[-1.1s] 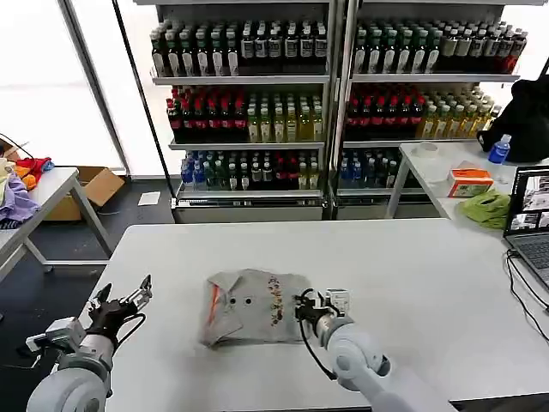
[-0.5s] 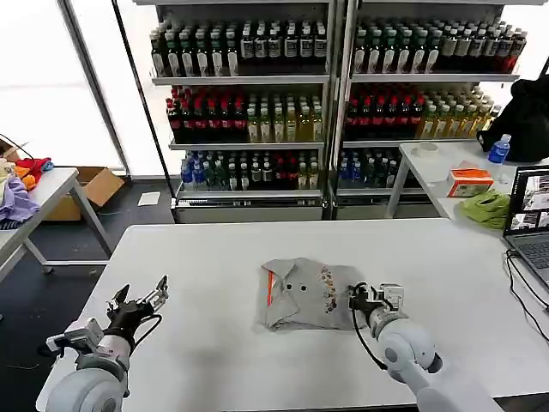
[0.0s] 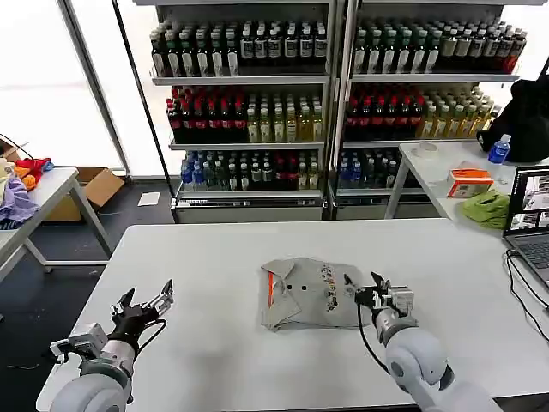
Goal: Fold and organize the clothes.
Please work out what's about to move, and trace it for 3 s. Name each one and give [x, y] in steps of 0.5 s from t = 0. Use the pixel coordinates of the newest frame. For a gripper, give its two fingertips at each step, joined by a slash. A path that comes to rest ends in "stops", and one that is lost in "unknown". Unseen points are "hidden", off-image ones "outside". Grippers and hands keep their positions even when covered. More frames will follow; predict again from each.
robot's left gripper: [137, 287]/[168, 279] [141, 292]/[173, 284] [140, 293]/[171, 285] [140, 291]/[172, 284] [136, 290]/[169, 282] [129, 282]/[162, 275] [125, 279]/[159, 273]
robot's right gripper: [348, 272]/[376, 270] [333, 297]/[361, 293] [334, 309]/[362, 309] [337, 314]/[365, 316] [353, 289]/[382, 290] [401, 261]/[436, 258] [409, 259]/[445, 257]

